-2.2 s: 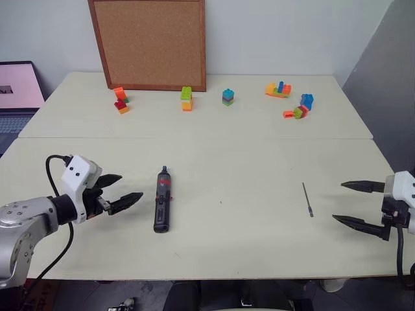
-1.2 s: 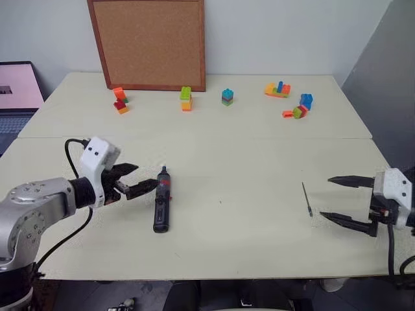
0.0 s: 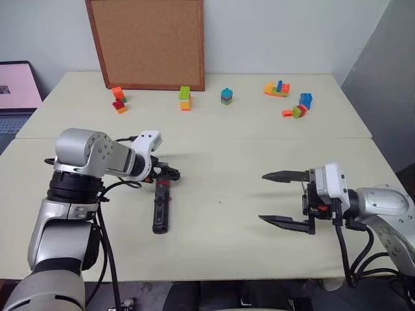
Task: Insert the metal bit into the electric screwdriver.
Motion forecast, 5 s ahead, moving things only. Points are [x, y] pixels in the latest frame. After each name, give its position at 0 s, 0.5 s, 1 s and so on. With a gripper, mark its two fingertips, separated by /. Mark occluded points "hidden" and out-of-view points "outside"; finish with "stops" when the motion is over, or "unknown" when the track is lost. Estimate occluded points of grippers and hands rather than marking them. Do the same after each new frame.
black electric screwdriver: [161, 201] [161, 201] [162, 199] [184, 178] [203, 160] [207, 158] [210, 161] [216, 160] [219, 161] [220, 157] [222, 147]
thin metal bit: [307, 200] hidden [307, 199] [307, 199] [307, 199] [307, 199] [307, 199] [309, 200] [310, 200] [304, 190] [288, 165]
left gripper: [156, 171]/[179, 178] [156, 174]/[174, 178] [160, 174]/[175, 176] [187, 151]/[202, 156] [204, 134]/[219, 140] [203, 133]/[220, 141] [208, 137]/[223, 146] [220, 135]/[234, 146] [225, 135]/[238, 146] [225, 131]/[239, 142] [225, 120]/[239, 131]
right gripper: [261, 177]/[258, 216] [259, 180]/[256, 219] [259, 179]/[255, 218] [268, 167]/[261, 205] [273, 153]/[263, 190] [272, 150]/[260, 188] [289, 161]/[274, 191] [318, 180]/[297, 193] [316, 193]/[301, 198] [305, 186]/[298, 187] [290, 162]/[286, 164]

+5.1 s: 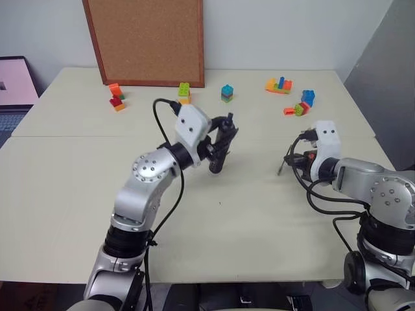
black electric screwdriver: [222, 144] [221, 162] [225, 166] stops
thin metal bit: [285, 160] [277, 128] [273, 111] [265, 103] [254, 107] [244, 113] [239, 116] [238, 120] [238, 122] [238, 125] [238, 131]
left gripper: [225, 117]/[239, 128] [228, 136]/[239, 150] [231, 140]/[243, 153] [230, 143]/[241, 156] [230, 144]/[240, 157] [230, 143]/[241, 156] [230, 143]/[241, 156] [230, 143]/[241, 156] [230, 143]/[241, 157] stops
right gripper: [287, 157]/[283, 159] [278, 124]/[276, 127] [274, 106]/[271, 109] [265, 99]/[263, 101] [254, 103]/[252, 106] [244, 108]/[242, 111] [239, 111]/[237, 114] [238, 115]/[236, 118] [238, 117]/[236, 120] [238, 119]/[236, 123] [238, 127]/[236, 130]

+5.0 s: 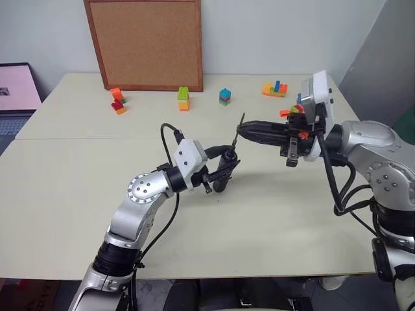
thin metal bit: [238, 131] [237, 128] [238, 125] [241, 123] [241, 123] [240, 123] [240, 123] [239, 122] [239, 122] [236, 122] [235, 120]
right gripper: [238, 127]/[236, 130] [236, 125]/[234, 128] [237, 126]/[235, 129] [238, 127]/[236, 130] [238, 127]/[236, 130] [237, 128]/[235, 131] [237, 130]/[235, 133] [236, 130]/[234, 133] [235, 130]/[233, 133] [232, 131]/[230, 134] [229, 130]/[223, 141]

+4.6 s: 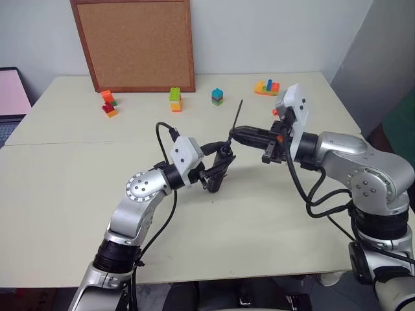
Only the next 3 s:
black electric screwdriver: [220, 167] [220, 165] [218, 164] [214, 160] [204, 150] [209, 154] [208, 155]
thin metal bit: [235, 122] [236, 120] [233, 119] [228, 115] [239, 127] [254, 156] [255, 160]
left gripper: [226, 143]/[236, 155] [225, 140]/[236, 154] [222, 139]/[234, 152] [219, 136]/[231, 148] [215, 135]/[222, 147] [227, 149]/[226, 163] [228, 144]/[227, 170]
right gripper: [231, 131]/[229, 134] [229, 130]/[221, 144] [227, 118]/[217, 136] [237, 113]/[227, 130] [273, 132]/[261, 162] [282, 140]/[269, 176] [285, 140]/[271, 174]

